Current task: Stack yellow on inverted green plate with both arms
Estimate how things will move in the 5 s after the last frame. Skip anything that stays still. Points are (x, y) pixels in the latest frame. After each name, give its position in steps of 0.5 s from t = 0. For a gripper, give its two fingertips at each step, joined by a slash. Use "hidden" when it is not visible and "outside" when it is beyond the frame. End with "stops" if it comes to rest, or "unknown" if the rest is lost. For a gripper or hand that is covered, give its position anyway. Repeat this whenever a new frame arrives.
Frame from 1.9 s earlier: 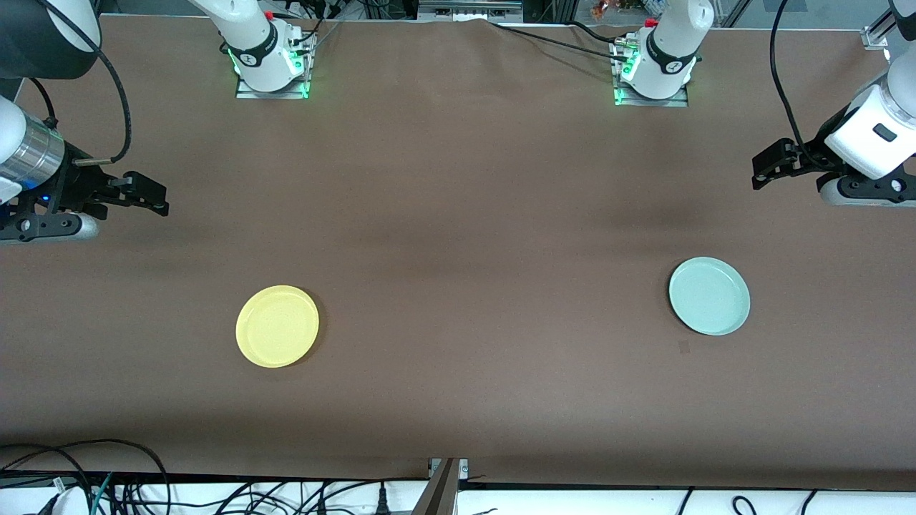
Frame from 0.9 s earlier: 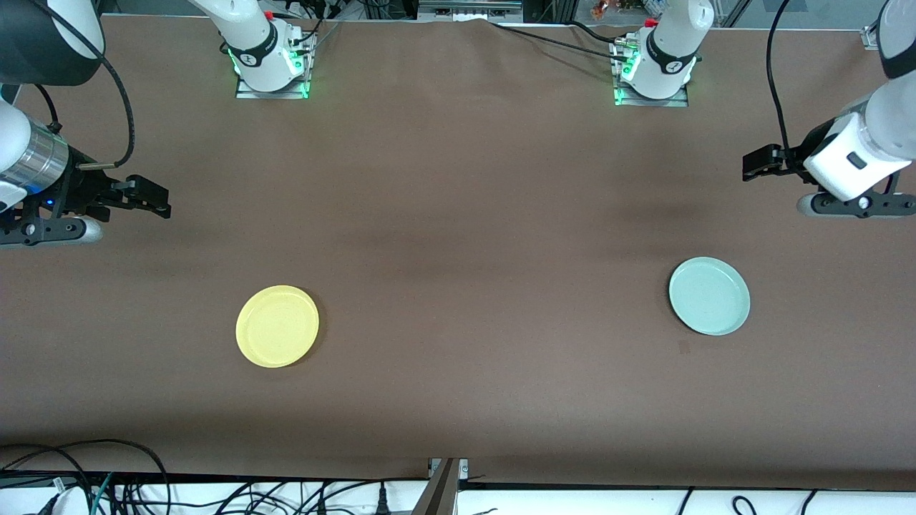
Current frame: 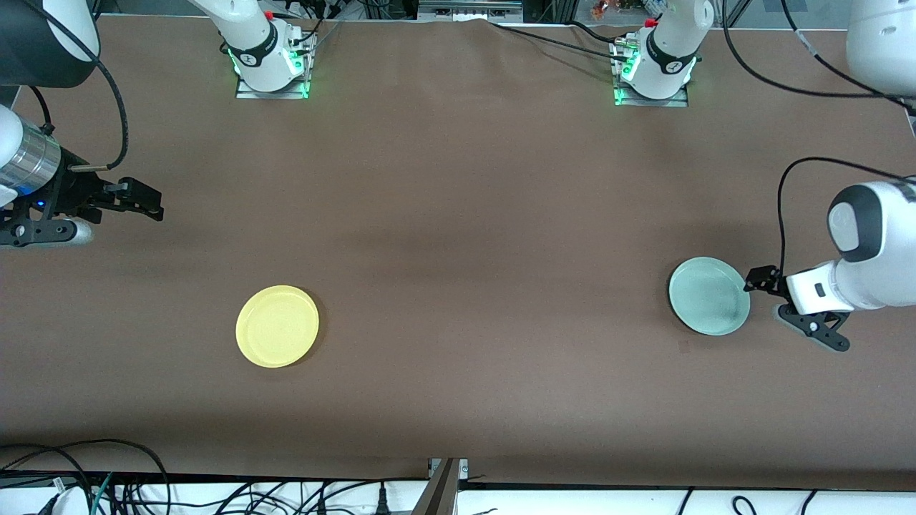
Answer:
pale green plate: (710, 296) (710, 296) (711, 293) (712, 289) (712, 287) hidden (657, 272) (624, 275) (593, 275) (578, 269) (553, 267)
robot's left gripper: (748, 288)/(786, 311) (732, 301)/(765, 325) (733, 304)/(755, 320) (743, 310)/(746, 312) (745, 313)/(746, 314) (737, 317)/(738, 318) (679, 303)/(680, 304) (636, 285)/(636, 286) (593, 268)/(593, 268) (573, 265)/(583, 266) (536, 257)/(564, 260)
robot's right gripper: (102, 218)/(158, 216) (106, 221)/(162, 218) (111, 223)/(166, 220) (111, 223)/(166, 221) (111, 225)/(167, 222) (110, 226)/(165, 223) (109, 226)/(165, 223) (109, 226)/(165, 223) (109, 226)/(165, 223) (108, 231)/(162, 229) (167, 298)/(211, 294)

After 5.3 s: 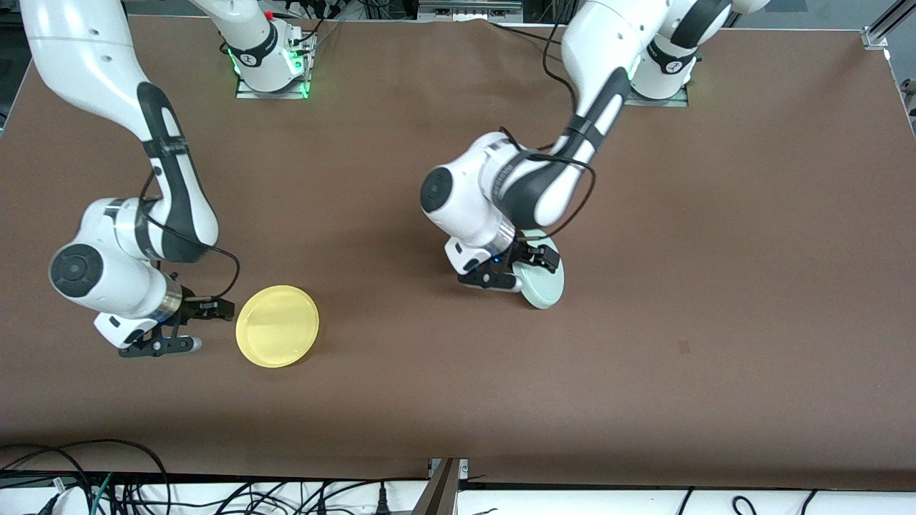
yellow plate: (278, 326) (278, 326) (278, 326) (279, 325) (383, 308) (487, 292) (512, 286) (537, 280) stops
pale green plate: (537, 269) (537, 293) stops
robot's left gripper: (515, 265)/(552, 268) (498, 290)/(540, 290) (520, 306)/(563, 302) (630, 291)/(680, 301) (681, 230)/(735, 241) (741, 191)/(803, 198) (749, 197)/(811, 202) (761, 197)/(823, 202) stops
robot's right gripper: (186, 320)/(228, 316) (216, 333)/(245, 330) (232, 332)/(242, 331) (238, 327)/(240, 327) (307, 315)/(308, 315) (444, 280)/(445, 281) (502, 259)/(503, 259) (499, 268)/(500, 268) (501, 273)/(502, 273) (474, 280)/(498, 288) (353, 284)/(395, 299)

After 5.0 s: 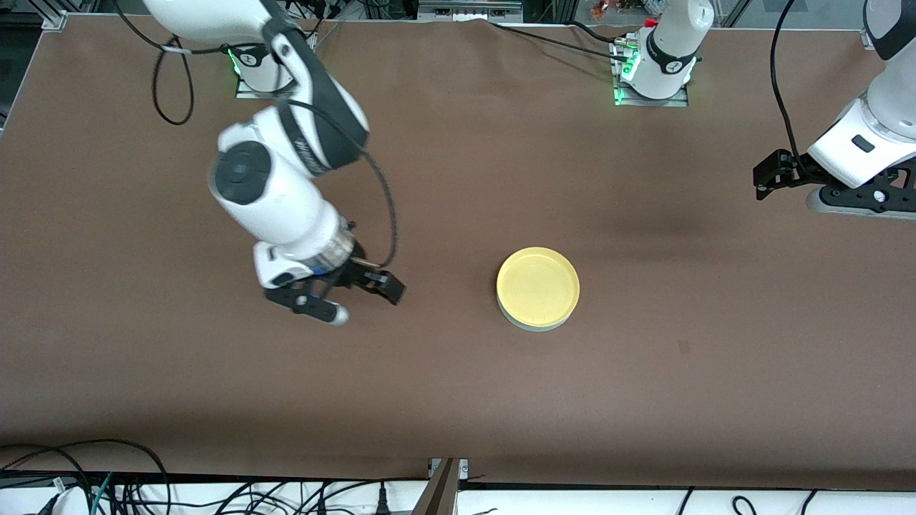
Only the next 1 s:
robot's right gripper: (353, 284)/(395, 299) (217, 210)/(268, 219) (143, 179)/(194, 185)

